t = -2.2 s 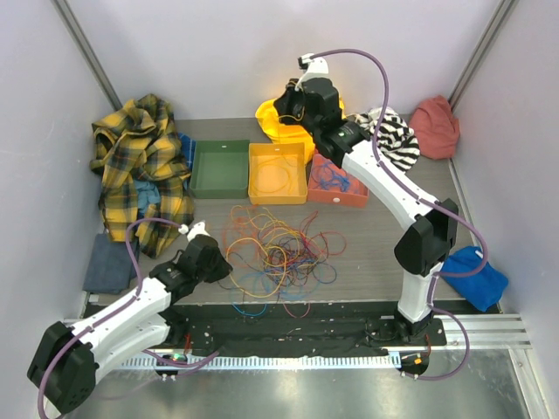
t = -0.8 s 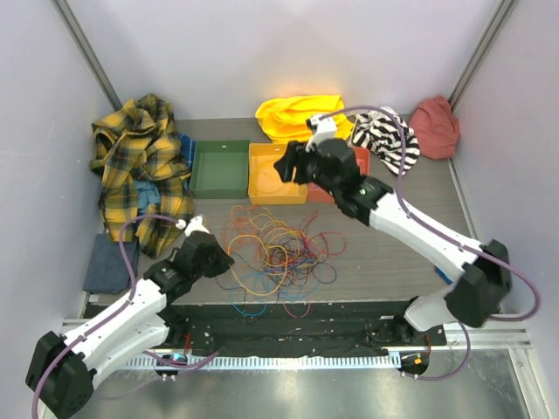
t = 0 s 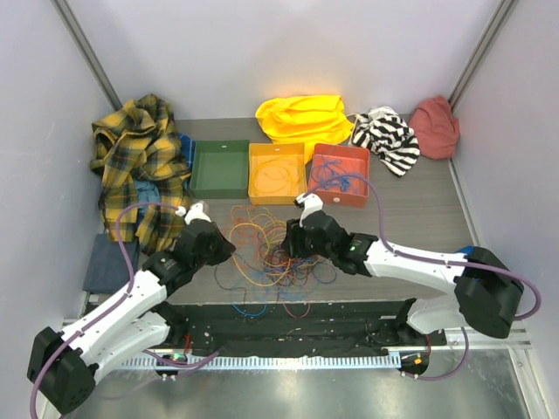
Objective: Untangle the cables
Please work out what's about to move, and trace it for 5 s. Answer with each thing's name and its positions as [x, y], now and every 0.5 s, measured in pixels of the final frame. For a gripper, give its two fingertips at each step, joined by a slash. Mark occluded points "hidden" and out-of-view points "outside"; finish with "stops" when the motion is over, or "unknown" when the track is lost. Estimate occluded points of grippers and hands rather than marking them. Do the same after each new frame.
yellow cable: [264, 251] [270, 228] [274, 201] [272, 162] [274, 152] [275, 156] [276, 174] stops
robot's left gripper: [232, 246]/[232, 246] [224, 247]/[233, 243] [219, 249]/[235, 241] [220, 255]/[233, 248] [216, 256]/[229, 249] [215, 257]/[228, 250] [215, 260]/[228, 253] [216, 261]/[230, 253] [220, 266]/[233, 259] stops
robot's right gripper: [284, 245]/[294, 242] [281, 212]/[281, 212] [292, 145]/[292, 145] [284, 109]/[284, 109] [281, 105]/[281, 105] [284, 101]/[284, 101] [280, 150]/[286, 149] [281, 169]/[298, 165] [287, 237]/[300, 230] [288, 235]/[296, 230] [284, 226]/[294, 221]

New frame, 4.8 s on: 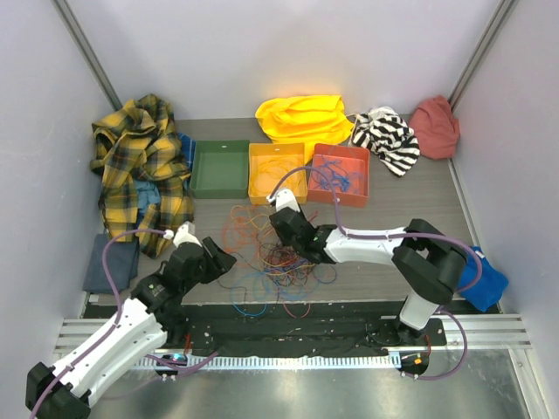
yellow cable: [283, 244] [283, 234] [284, 197] [283, 165] [285, 137] [278, 152] [279, 168] [277, 183] [266, 178] [251, 159] [258, 159]
robot's left gripper: [221, 265]/[234, 258] [222, 265]/[234, 258] [222, 264]/[234, 257] [223, 263]/[234, 256] [224, 248]/[242, 239] [265, 206]/[286, 213] [260, 214]/[278, 229] [266, 226]/[286, 239] [287, 219]/[288, 219] [264, 146]/[265, 146] [275, 114]/[276, 114]
robot's right gripper: [285, 229]/[296, 224] [288, 226]/[289, 226] [287, 166]/[287, 166] [291, 104]/[291, 104] [300, 81]/[300, 81] [296, 108]/[296, 108] [305, 120]/[305, 120] [294, 129]/[294, 129] [289, 148]/[293, 146] [298, 200]/[317, 193] [302, 219]/[318, 214]

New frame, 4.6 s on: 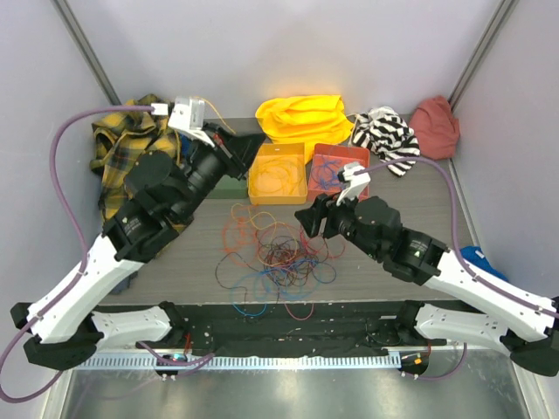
yellow cable: [247, 155] [261, 160] [272, 166] [276, 171] [277, 177] stops
robot's left gripper: [263, 133]/[264, 133] [280, 114]/[281, 114] [275, 121]/[276, 121] [283, 124]/[283, 124] [283, 147]/[286, 147] [254, 151]/[284, 150] [212, 197]/[244, 193] [214, 226]/[244, 221] [211, 236]/[240, 230] [214, 239]/[243, 234] [216, 240]/[245, 234]
robot's right gripper: [297, 212]/[315, 205] [306, 221]/[322, 215] [324, 219]/[339, 215] [329, 220]/[345, 216] [332, 222]/[348, 218] [331, 223]/[347, 219] [309, 228]/[324, 223] [311, 210]/[325, 210] [306, 198]/[316, 198] [308, 202]/[324, 202] [315, 203]/[320, 203]

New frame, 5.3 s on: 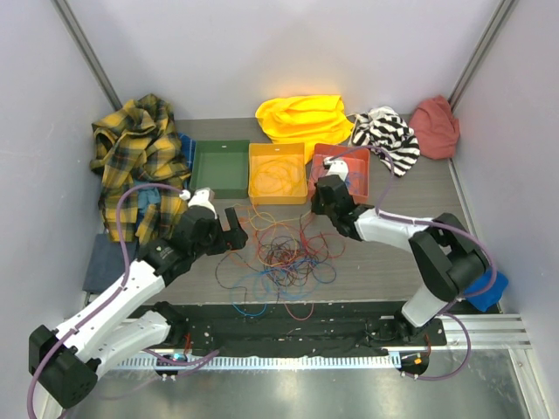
robot's left gripper: [217, 241]/[246, 235] [217, 244]/[245, 238] [213, 243]/[241, 237] [212, 244]/[241, 238] [212, 245]/[240, 238] [211, 246]/[239, 239] [211, 246]/[239, 239] [210, 251]/[239, 243] [205, 245]/[234, 237] [203, 235]/[232, 224] [218, 225]/[235, 217]
robot's right gripper: [315, 199]/[315, 199] [301, 151]/[301, 151] [293, 154]/[293, 154] [304, 150]/[304, 150] [292, 158]/[292, 158] [285, 166]/[299, 162] [285, 164]/[300, 161] [309, 221]/[323, 219] [317, 248]/[329, 245] [326, 240]/[339, 238] [329, 237]/[342, 235]

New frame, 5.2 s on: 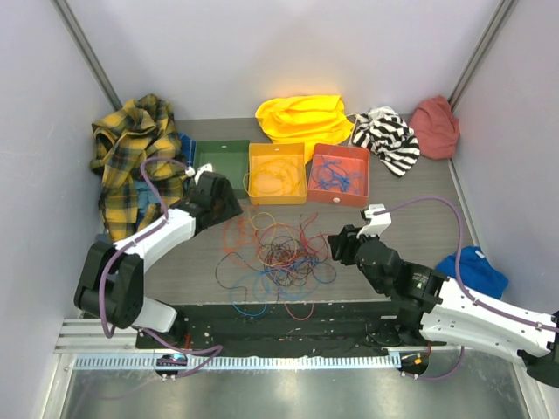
orange cable: [242, 230] [242, 230] [242, 230] [242, 230] [242, 230] [242, 230] [241, 228] [235, 222] [216, 199] [206, 163] [192, 130]
robot's left gripper: [223, 216]/[239, 208] [236, 205]/[252, 205] [235, 207]/[250, 209] [229, 212]/[242, 214] [217, 224]/[235, 223] [230, 237]/[245, 235] [240, 238]/[242, 238] [222, 171]/[222, 171] [187, 126]/[188, 126] [175, 55]/[175, 55] [167, 26]/[167, 26]
robot's right gripper: [330, 237]/[342, 235] [331, 237]/[343, 236] [331, 237]/[344, 236] [334, 237]/[346, 236] [334, 238]/[346, 237] [335, 241]/[347, 240] [334, 241]/[347, 240] [331, 242]/[343, 241] [314, 242]/[326, 240] [316, 241]/[328, 238] [316, 240]/[329, 236]

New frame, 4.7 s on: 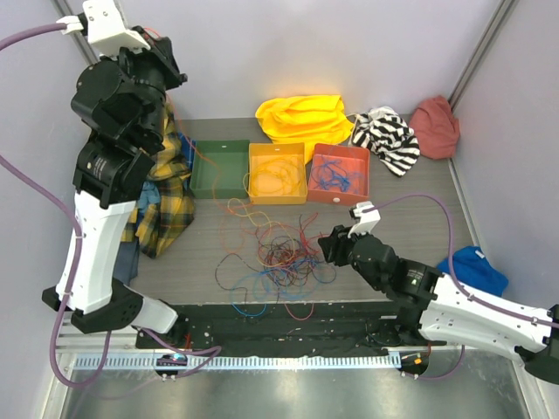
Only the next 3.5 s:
orange cable: [201, 155] [186, 112] [202, 132] [210, 146] [219, 152] [228, 159] [224, 165] [221, 169]
robot's left gripper: [166, 37]/[166, 37] [193, 39]/[194, 39] [199, 65]/[199, 65] [211, 62]/[212, 62] [211, 69]/[212, 69] [222, 128]/[223, 128] [207, 140]/[235, 137] [207, 154]/[241, 147]
robot's right gripper: [320, 239]/[332, 237] [287, 239]/[305, 232] [257, 231]/[274, 222] [292, 223]/[309, 215] [316, 232]/[334, 226] [319, 235]/[337, 229] [323, 236]/[341, 231] [324, 235]/[343, 231]

